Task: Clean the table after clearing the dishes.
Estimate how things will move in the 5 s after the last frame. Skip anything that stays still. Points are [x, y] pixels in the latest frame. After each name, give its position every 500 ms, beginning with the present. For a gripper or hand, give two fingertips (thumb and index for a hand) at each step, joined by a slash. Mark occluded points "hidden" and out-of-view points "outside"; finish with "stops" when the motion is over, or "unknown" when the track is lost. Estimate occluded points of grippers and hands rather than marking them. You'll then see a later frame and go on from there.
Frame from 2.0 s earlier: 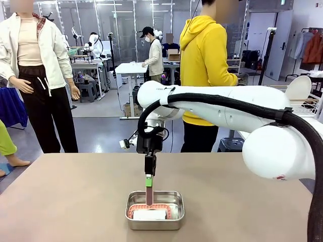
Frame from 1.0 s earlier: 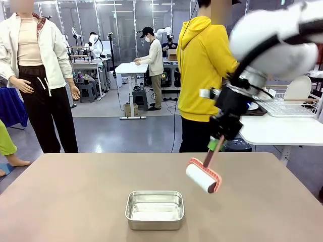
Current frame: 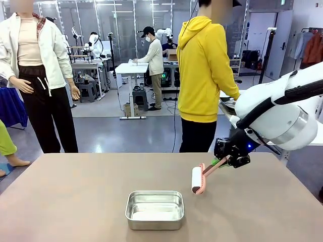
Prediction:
pink lint roller: [206, 176] [199, 179] [206, 182] [246, 181] [277, 179] [283, 162] [285, 159] [286, 159] [261, 150] [211, 145] [179, 169]
dark gray cloth: [226, 100] [231, 83] [237, 81] [237, 84] [236, 86] [230, 87] [237, 96] [244, 103] [238, 99] [231, 91] hidden
human hand on the left: [237, 100]/[239, 103] [233, 89]/[235, 93] [238, 74]/[239, 77] [234, 77]/[235, 80] [232, 81]/[233, 85] [238, 74]/[240, 77] [245, 71]/[247, 74] [255, 69]/[256, 71] [265, 66]/[267, 68] outside outside
human hand on the right: outside outside outside outside outside outside outside [239, 97]/[245, 96] [236, 92]/[242, 93] [227, 82]/[232, 83] outside
robot's right gripper: [219, 166]/[214, 163] [211, 168]/[206, 165] [220, 173]/[216, 170] [261, 170]/[256, 168] [288, 164]/[282, 163] [295, 141]/[289, 141] [298, 143]/[291, 142] [298, 142]/[291, 142] [289, 136]/[283, 136] [204, 123]/[200, 125] [148, 169]/[148, 174]

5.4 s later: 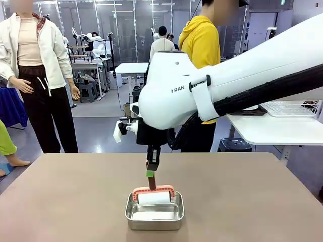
pink lint roller: [153, 189] [156, 195] [158, 200] [157, 204] stops
white plate: [242, 105] hidden hidden hidden hidden hidden [242, 81] [274, 63] [289, 81] [291, 89] [292, 92]
dark gray cloth: hidden hidden hidden hidden hidden hidden [234, 97] [237, 99] [233, 99] [234, 93] [237, 84]
human hand on the left: outside outside outside outside outside outside outside [240, 94]/[243, 97] [236, 95]/[239, 98] [239, 89]/[241, 94] [245, 81]/[246, 88]
human hand on the right: outside outside outside outside outside outside [234, 73]/[236, 69] [265, 57]/[264, 53] [286, 72]/[289, 68] [264, 77]/[268, 74] [232, 78]/[236, 77]
robot's right gripper: [149, 171]/[149, 176] [156, 172]/[155, 178] [160, 156]/[156, 172] [160, 153]/[157, 169] [160, 154]/[157, 170] [160, 155]/[157, 170] [190, 152]/[186, 151] [280, 160]/[279, 143] outside stops

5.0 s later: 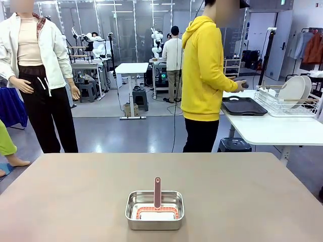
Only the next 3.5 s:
dark gray cloth: [237, 84] [232, 87] [232, 92] [232, 95] stops
human hand on the left: [245, 81]/[246, 88] [234, 93]/[236, 97] [219, 112]/[215, 115] [214, 122]/[207, 125] [212, 120]/[206, 124] [193, 123]/[189, 127] [131, 137]/[129, 142] [129, 139]/[127, 143]
human hand on the right: [232, 78]/[236, 77] outside outside [228, 93]/[234, 90] outside [203, 115]/[205, 117] [186, 131]/[188, 134] [181, 138]/[183, 142]

